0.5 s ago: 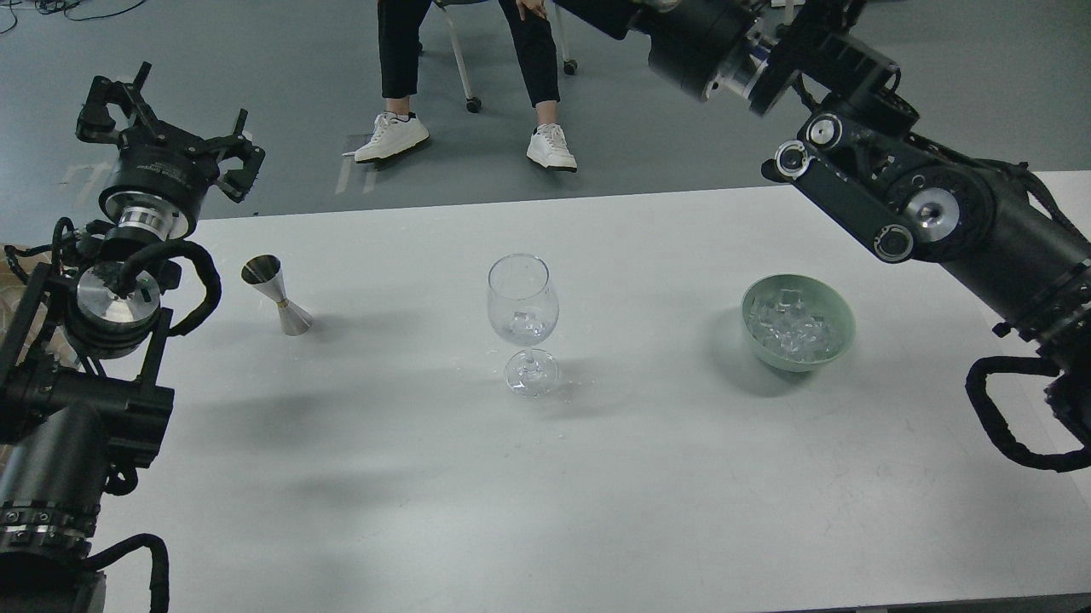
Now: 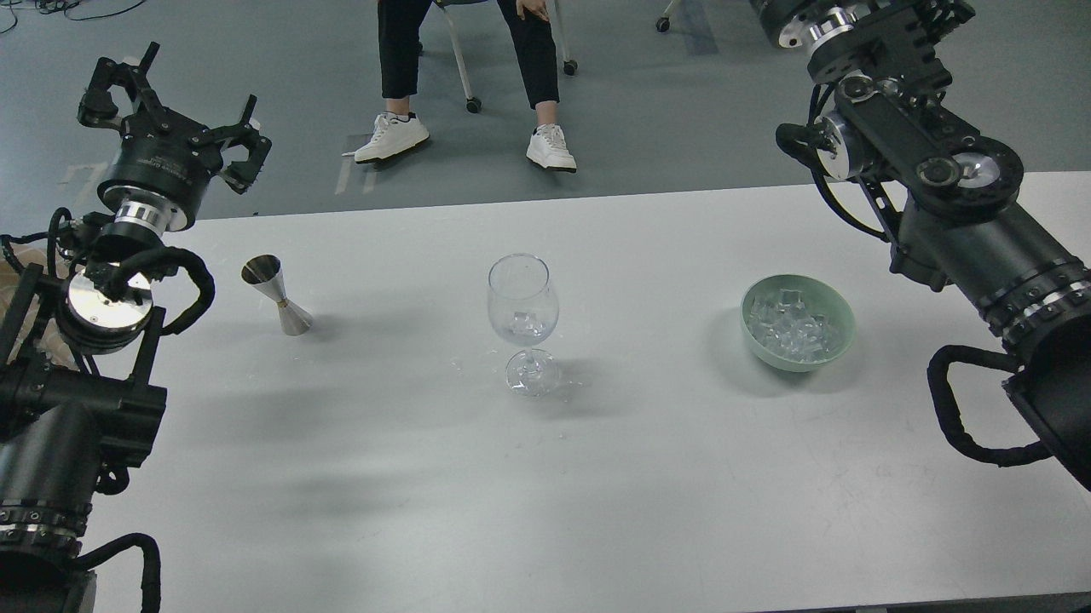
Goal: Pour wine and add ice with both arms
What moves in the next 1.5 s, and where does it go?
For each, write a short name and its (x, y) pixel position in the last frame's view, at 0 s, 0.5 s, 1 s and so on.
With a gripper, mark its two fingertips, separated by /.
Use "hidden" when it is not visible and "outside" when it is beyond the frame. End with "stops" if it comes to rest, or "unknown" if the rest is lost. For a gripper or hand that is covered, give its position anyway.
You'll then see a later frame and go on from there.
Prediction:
robot's left gripper: (156, 49)/(246, 97) (168, 77)/(253, 120) (169, 70)/(253, 114) (188, 39)/(267, 91)
robot's right gripper: outside outside outside/(800, 17) outside/(766, 16)

